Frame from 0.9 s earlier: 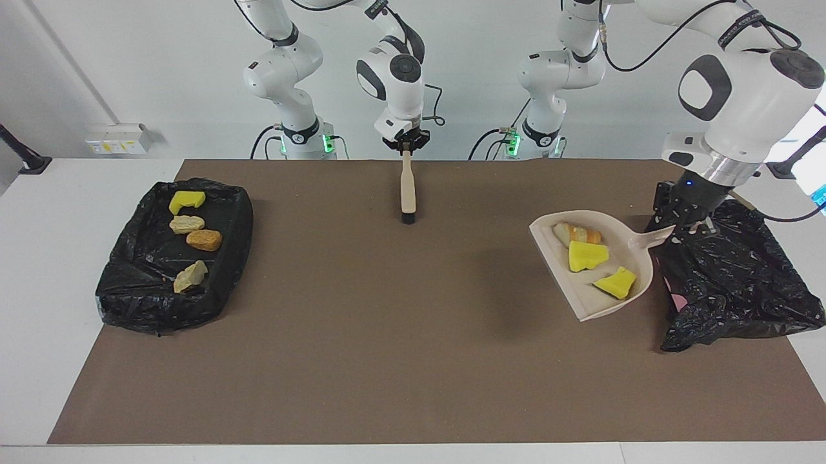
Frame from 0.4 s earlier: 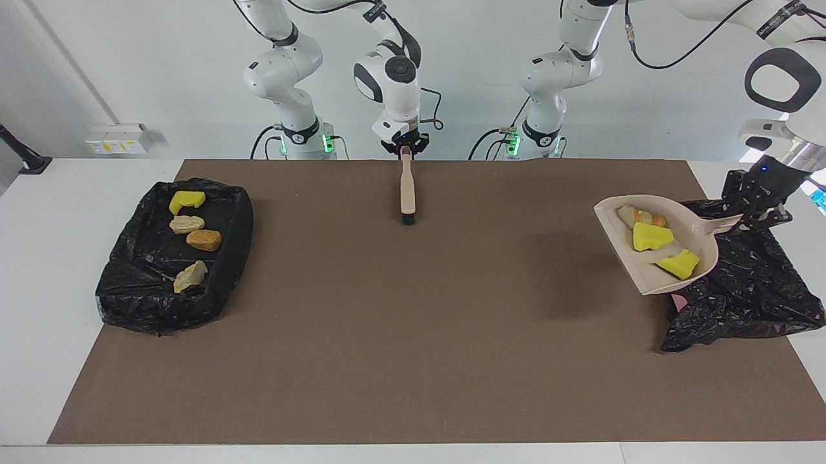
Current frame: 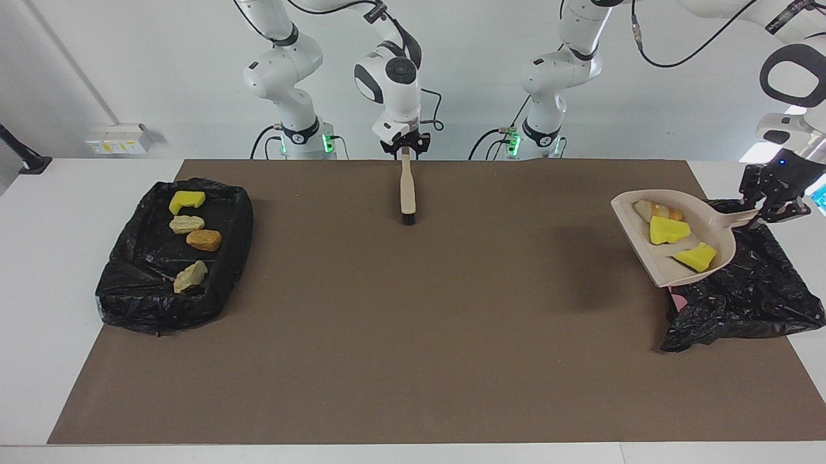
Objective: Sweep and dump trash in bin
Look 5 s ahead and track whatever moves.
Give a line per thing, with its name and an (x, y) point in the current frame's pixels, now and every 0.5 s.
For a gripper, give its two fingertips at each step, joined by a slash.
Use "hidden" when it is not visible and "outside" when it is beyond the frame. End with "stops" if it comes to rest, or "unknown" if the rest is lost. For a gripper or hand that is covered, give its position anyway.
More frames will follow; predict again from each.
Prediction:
beige dustpan: (676, 236) (737, 237) (782, 250) (790, 236) (799, 223) (773, 230) (727, 247) (662, 253) (584, 254) (516, 253) (462, 262)
large yellow sponge piece: (669, 229) (726, 232) (764, 252) (744, 272) (744, 273) hidden hidden hidden (745, 273) stops
small yellow sponge piece: (696, 256) (756, 255) (791, 271) (766, 273) (770, 274) hidden (772, 275) stops
pale beige chunk: (644, 210) (698, 213) (739, 234) (709, 261) (709, 262) (710, 262) hidden hidden (710, 262) stops
orange-brown bread piece: (667, 214) (721, 213) (757, 233) hidden hidden hidden hidden hidden hidden hidden hidden
robot's left gripper: (777, 205)/(787, 216) outside outside outside outside outside (758, 185)/(774, 191) (651, 189)/(667, 191) (561, 186)/(576, 187) (496, 181)/(510, 183) (459, 205)/(472, 207)
robot's right gripper: (397, 161)/(426, 160) (378, 184)/(410, 185) (313, 209)/(349, 212) (219, 185)/(261, 190) (167, 138)/(213, 143) (182, 141)/(229, 145) (171, 143)/(218, 145) stops

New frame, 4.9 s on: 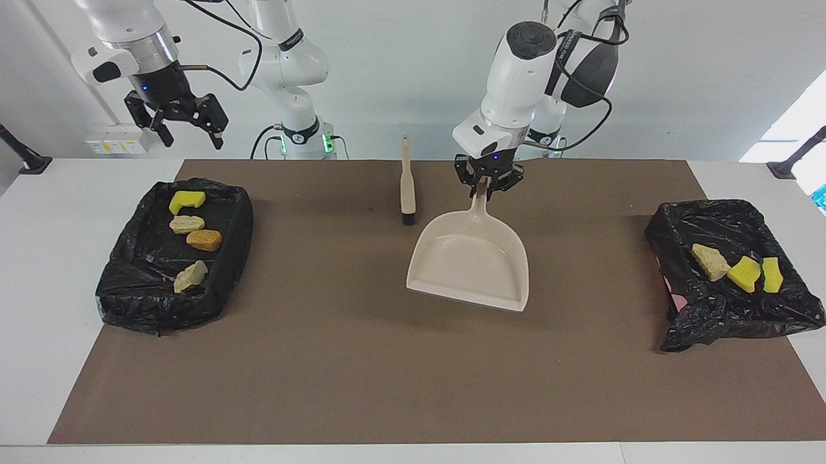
beige dustpan: (470, 256) (439, 278) (417, 289) stops
robot's left gripper: (471, 197)/(484, 200) (430, 230)/(442, 233) (413, 239)/(425, 240) (423, 248)/(457, 247) (492, 258)/(530, 253) (558, 258)/(599, 258) (594, 247)/(637, 249) (604, 228)/(647, 228) (612, 202)/(657, 202) (622, 180)/(669, 181) (620, 171)/(667, 174)
robot's right gripper: (172, 144)/(218, 147) (169, 144)/(215, 146) (169, 143)/(215, 146) (170, 144)/(216, 146) (170, 144)/(216, 146) (169, 144)/(215, 147) (169, 144)/(214, 147) (157, 148)/(202, 152) (153, 153)/(199, 156) (177, 142)/(223, 145) (181, 142)/(228, 145)

